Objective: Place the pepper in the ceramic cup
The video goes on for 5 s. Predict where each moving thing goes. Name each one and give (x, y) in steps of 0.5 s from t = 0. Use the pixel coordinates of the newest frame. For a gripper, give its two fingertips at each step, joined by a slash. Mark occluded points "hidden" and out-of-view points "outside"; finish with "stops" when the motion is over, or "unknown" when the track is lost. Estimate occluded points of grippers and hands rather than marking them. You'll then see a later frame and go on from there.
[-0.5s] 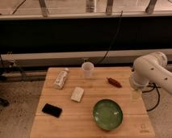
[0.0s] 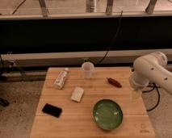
robot's right gripper: (133, 100)/(128, 80) (133, 100)/(128, 80) (133, 100)/(128, 80) (129, 95)/(123, 76) (126, 93)/(120, 75) (125, 91)/(118, 74) (124, 89)/(116, 73) (123, 88)/(115, 73) (123, 87)/(113, 73) (122, 87)/(112, 74) (121, 90)/(111, 77)

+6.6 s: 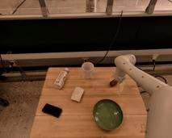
dark red pepper: (115, 82) (118, 83) (119, 83) stops
robot's right gripper: (119, 90)/(110, 79) (116, 86)/(112, 82) (113, 80)/(112, 79) (113, 77)/(111, 75) (116, 83)/(107, 73) (116, 84)/(105, 73) (113, 84)/(102, 74) (116, 86)/(105, 75) (116, 87)/(106, 76) (113, 86)/(106, 78) (111, 84)/(108, 81)

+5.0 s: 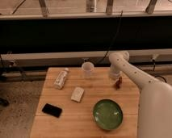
dark red pepper: (119, 82) (119, 82) (119, 82) (119, 82) (119, 82) (119, 83) (119, 84) (119, 83) (119, 82) (116, 78) (113, 76)
robot's right gripper: (111, 84)/(108, 81) (115, 85)/(107, 77) (120, 85)/(108, 74) (124, 85)/(111, 75) (126, 84)/(113, 75) (126, 84)/(114, 76) (122, 82)/(118, 79) (120, 80)/(119, 79) (119, 78)/(118, 77) (118, 74)/(117, 73) (112, 70)/(111, 70)

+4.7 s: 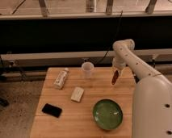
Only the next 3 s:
dark red pepper: (115, 77) (111, 75) (107, 73) (103, 71) (99, 69) (95, 66) (91, 64)
robot's right gripper: (115, 73)/(115, 72) (111, 70)/(110, 70) (104, 68)/(103, 68) (99, 67)/(98, 67) (96, 66)/(95, 66) (95, 65)/(94, 65) (91, 60)/(90, 60)

